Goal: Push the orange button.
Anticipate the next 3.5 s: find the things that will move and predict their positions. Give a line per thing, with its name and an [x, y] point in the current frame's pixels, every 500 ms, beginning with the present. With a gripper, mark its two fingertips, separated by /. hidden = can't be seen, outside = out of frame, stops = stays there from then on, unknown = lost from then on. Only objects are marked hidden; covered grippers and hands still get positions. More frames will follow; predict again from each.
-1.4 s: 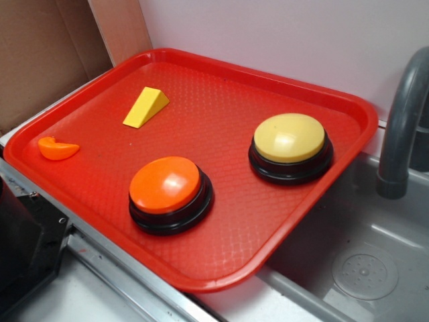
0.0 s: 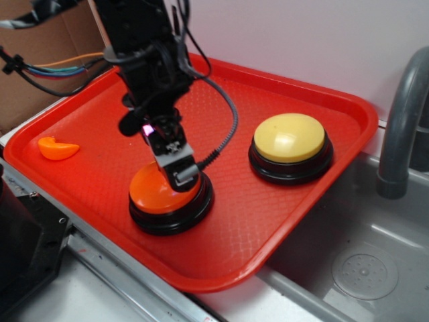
robot's right gripper: [164, 146]/[185, 178] [160, 150]/[184, 184] [162, 157]/[186, 191] [141, 159]/[164, 192] [126, 122]/[150, 152] [129, 114]/[156, 144] [120, 103]/[147, 132] [110, 93]/[138, 121]

